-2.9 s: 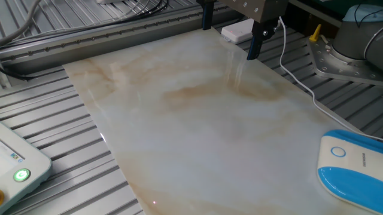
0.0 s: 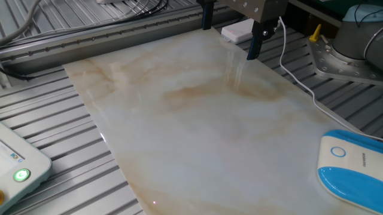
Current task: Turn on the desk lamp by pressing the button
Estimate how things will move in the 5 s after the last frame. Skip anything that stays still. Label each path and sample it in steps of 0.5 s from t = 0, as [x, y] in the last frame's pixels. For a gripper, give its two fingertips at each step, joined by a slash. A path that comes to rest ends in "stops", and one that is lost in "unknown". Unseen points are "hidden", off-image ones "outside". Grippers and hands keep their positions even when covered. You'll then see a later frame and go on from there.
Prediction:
gripper: [252, 54]/[208, 26] [252, 54]/[208, 26] [252, 54]/[208, 26] [235, 45]/[217, 34] [224, 45]/[203, 33] [222, 45]/[201, 34] [240, 54]/[194, 35] [254, 54]/[204, 42] [251, 56]/[200, 46] [251, 55]/[200, 44] [247, 57]/[197, 43]

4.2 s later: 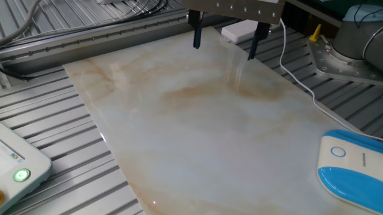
gripper: [250, 55]/[199, 45] [250, 57]/[199, 44] [244, 56]/[195, 41] [242, 53]/[193, 39] [240, 52]/[191, 38] [244, 54]/[196, 39] [256, 50]/[206, 41] [271, 53]/[219, 47] [295, 77]/[242, 66] [313, 98]/[259, 83] [308, 99]/[256, 88]

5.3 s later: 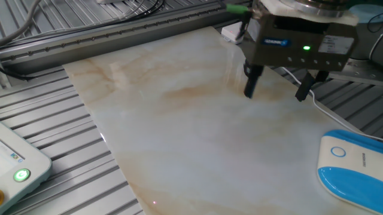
gripper: [300, 97]/[252, 95] [302, 98]/[264, 106] [303, 98]/[267, 107] [305, 97]/[269, 107] [305, 92]/[271, 104] [312, 85]/[279, 101] [322, 82]/[291, 102] [327, 82]/[298, 104] [339, 93]/[310, 116] [344, 105]/[311, 126] [344, 117]/[305, 132]

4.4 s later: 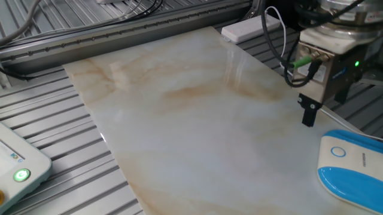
gripper: [343, 100]/[312, 123] [346, 112]/[308, 129] [343, 122]/[304, 135] [343, 130]/[306, 143] [344, 138]/[309, 152] [336, 138]/[304, 152] [341, 143]/[308, 156] [339, 147]/[306, 159] [334, 148]/[300, 157] [338, 148]/[305, 158] [342, 152]/[309, 162]

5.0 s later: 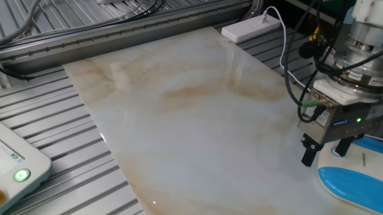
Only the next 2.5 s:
gripper: [342, 152]/[309, 162] [342, 152]/[309, 162] [338, 140]/[306, 152] [319, 129]/[281, 135] [299, 132]/[252, 123] [289, 132]/[241, 115]

